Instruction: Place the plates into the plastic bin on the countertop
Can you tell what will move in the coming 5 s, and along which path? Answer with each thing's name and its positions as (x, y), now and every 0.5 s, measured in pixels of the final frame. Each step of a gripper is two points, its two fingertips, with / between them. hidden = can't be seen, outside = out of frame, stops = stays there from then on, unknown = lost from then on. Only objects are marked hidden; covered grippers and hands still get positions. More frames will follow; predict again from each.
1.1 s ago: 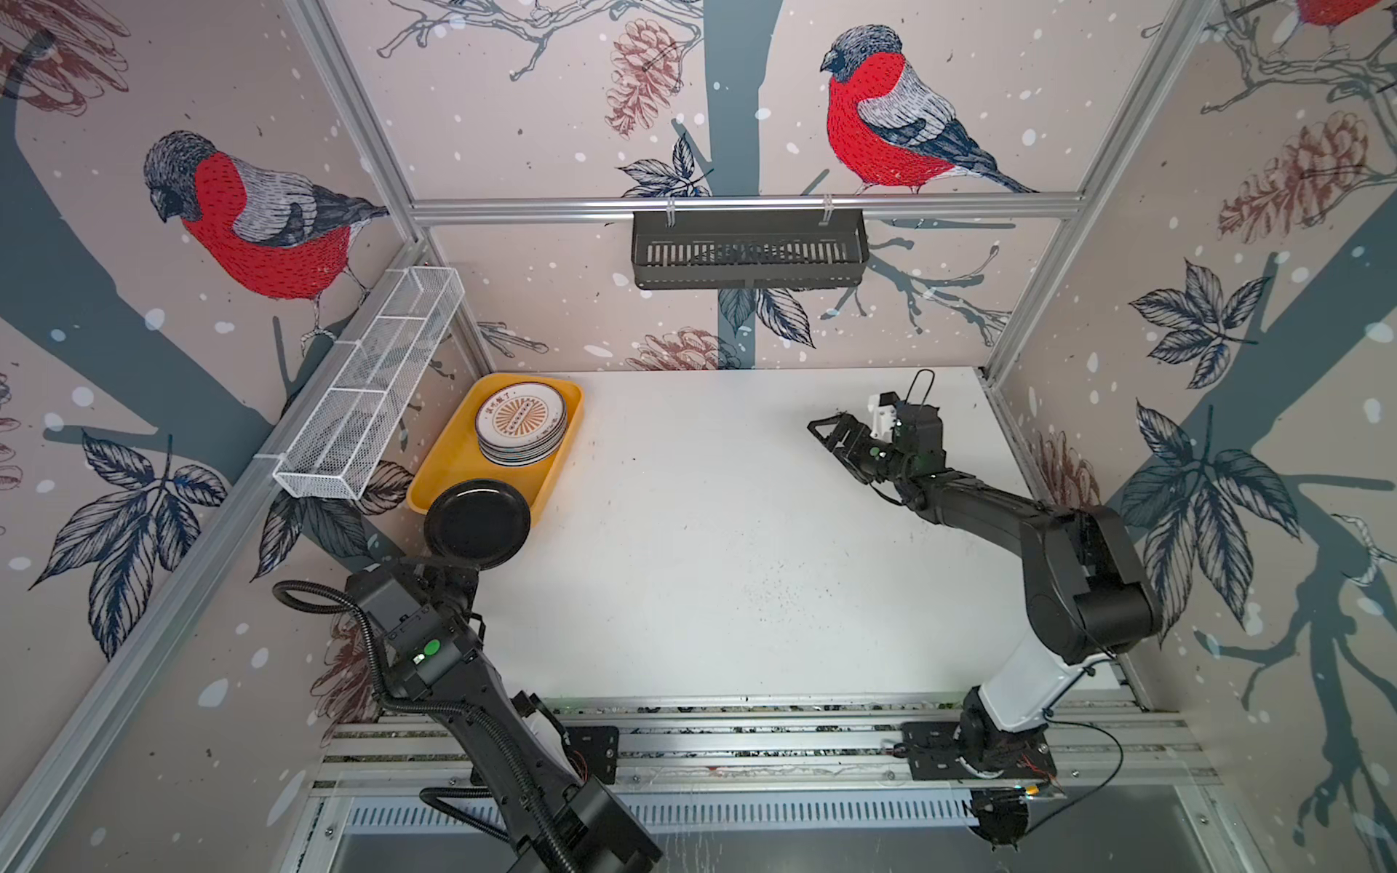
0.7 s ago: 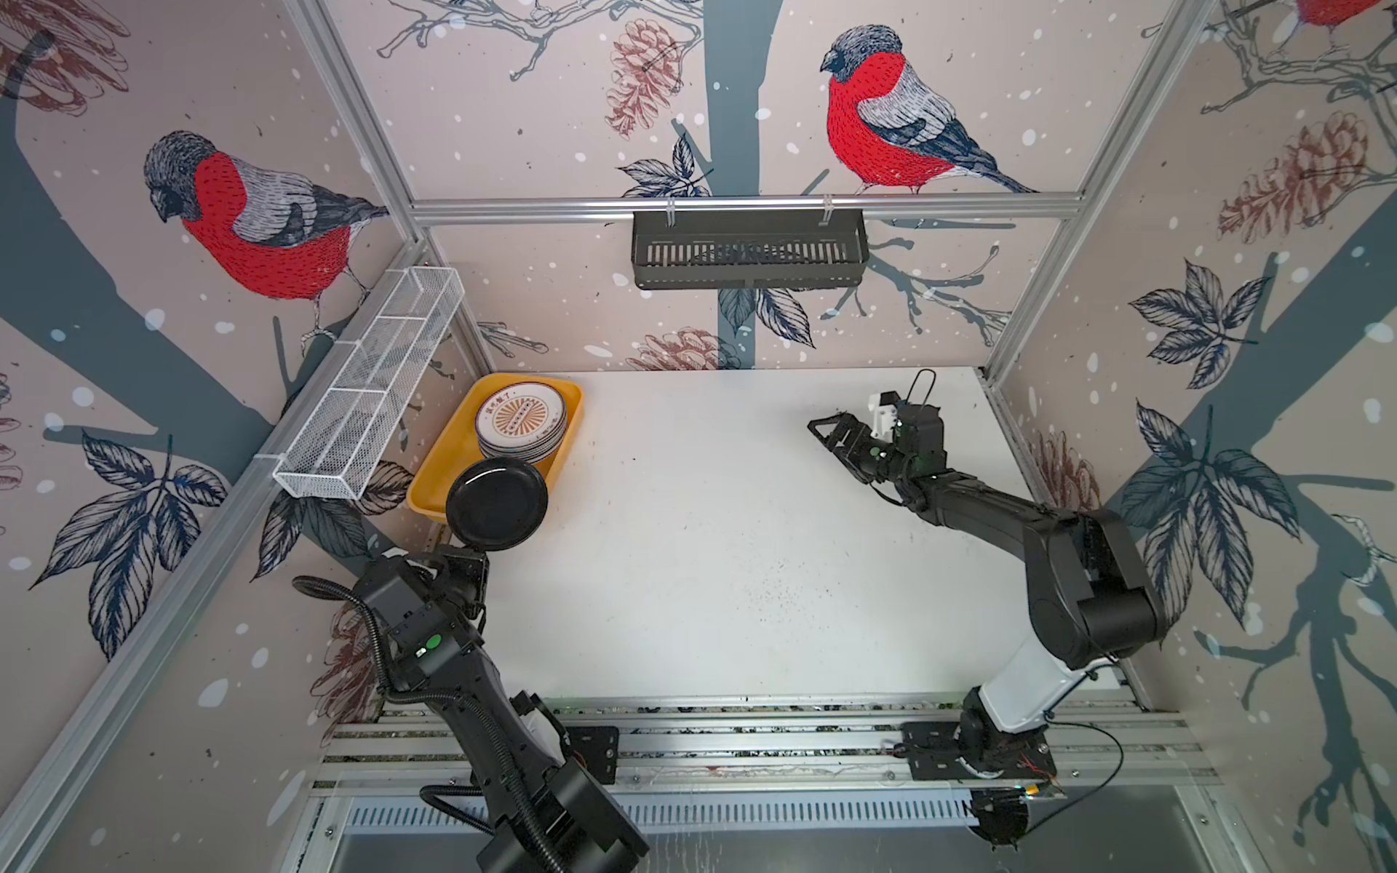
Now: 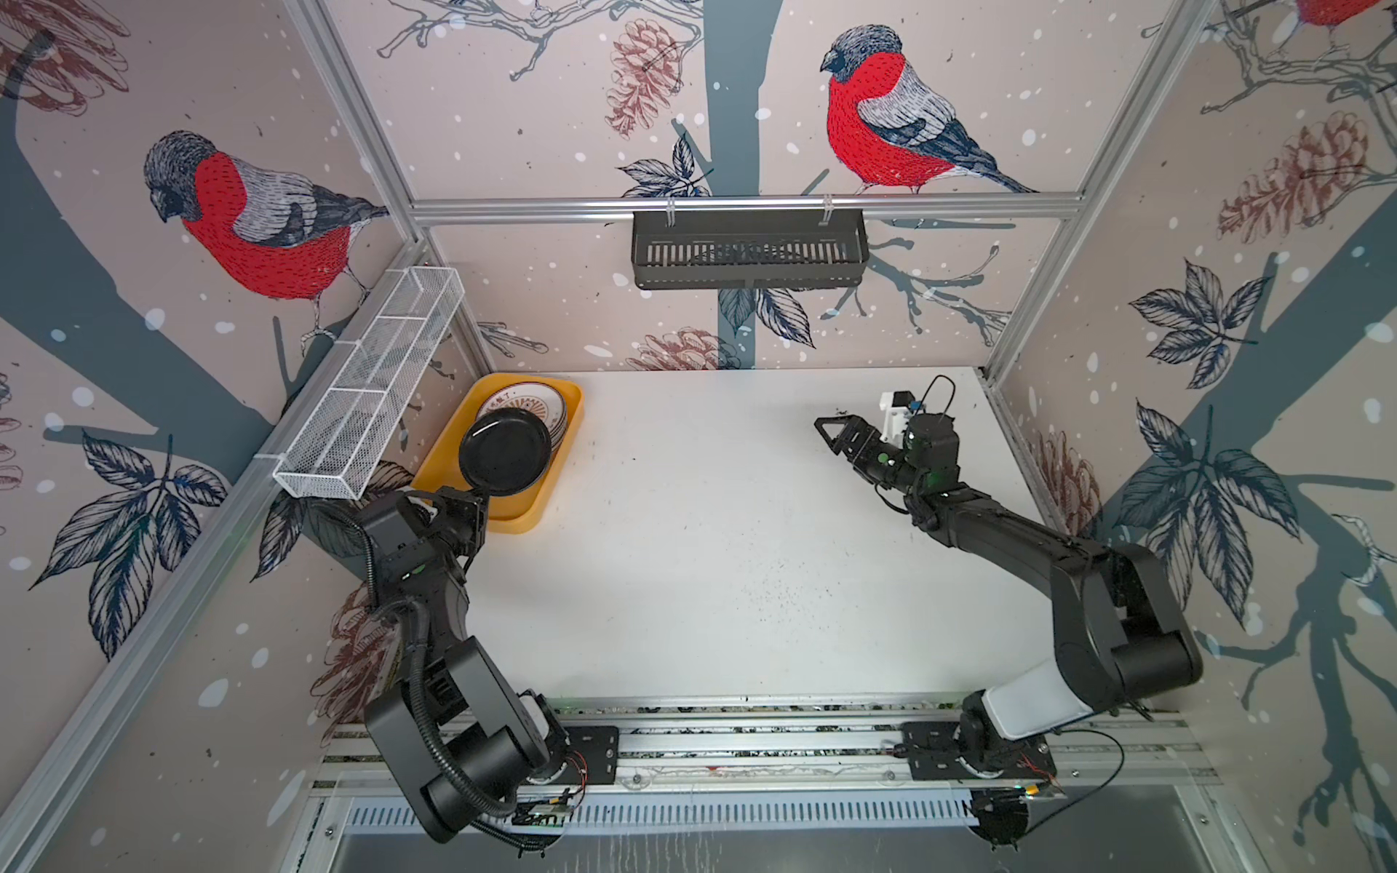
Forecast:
black plate: (504, 452) (506, 402) (488, 378) (498, 400) (506, 441) (504, 421) (512, 412) stops
robot's left gripper: (487, 490)/(487, 488) (484, 442)/(484, 439) (464, 413)/(465, 411) (486, 444)/(486, 442) (491, 479)/(491, 477) (485, 450)/(485, 448) (492, 444)/(493, 442) (498, 438)/(499, 436) (502, 440)/(502, 438) (498, 443)/(501, 428) (491, 450)/(498, 417)
robot's right gripper: (817, 422)/(839, 441) (837, 427)/(860, 448) (856, 431)/(881, 454) (859, 434)/(884, 458) (855, 434)/(879, 459) (858, 433)/(883, 458) (862, 432)/(888, 459) (867, 436)/(894, 463) stops

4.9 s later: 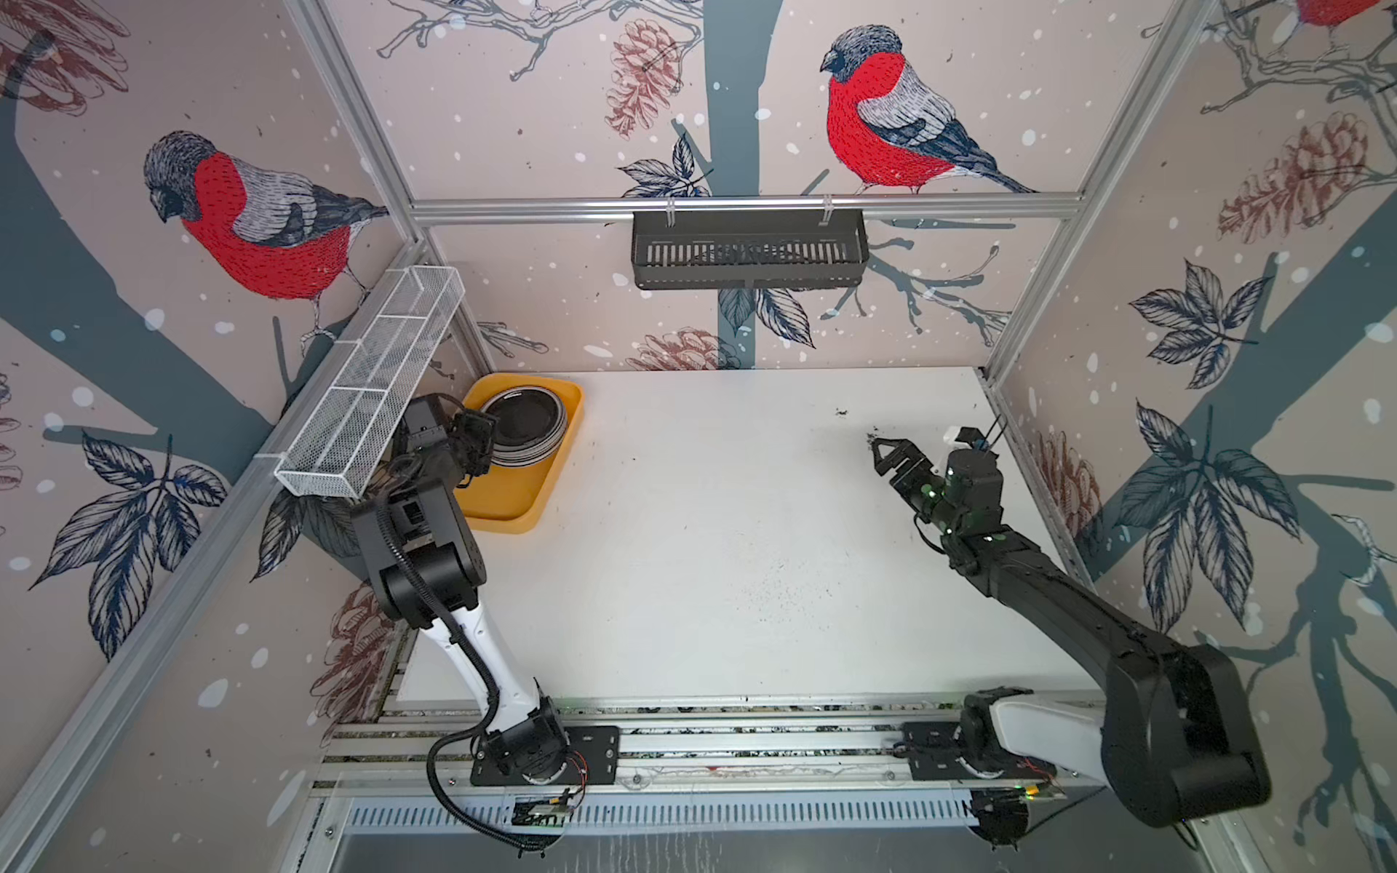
robot's left gripper: (491, 448)/(497, 417) (490, 460)/(501, 416) (504, 473)/(515, 428) (558, 449)/(568, 409) (626, 431)/(643, 403) (586, 477)/(630, 465) (508, 535)/(563, 514) (516, 519)/(570, 503) (525, 494)/(578, 483) stops
robot's right gripper: (875, 440)/(901, 469) (874, 440)/(900, 469) (870, 434)/(897, 462) (868, 429)/(895, 456) (870, 424)/(898, 450) (929, 439)/(966, 467) (966, 471)/(1014, 500) (958, 496)/(1010, 518) (928, 482)/(979, 491) stops

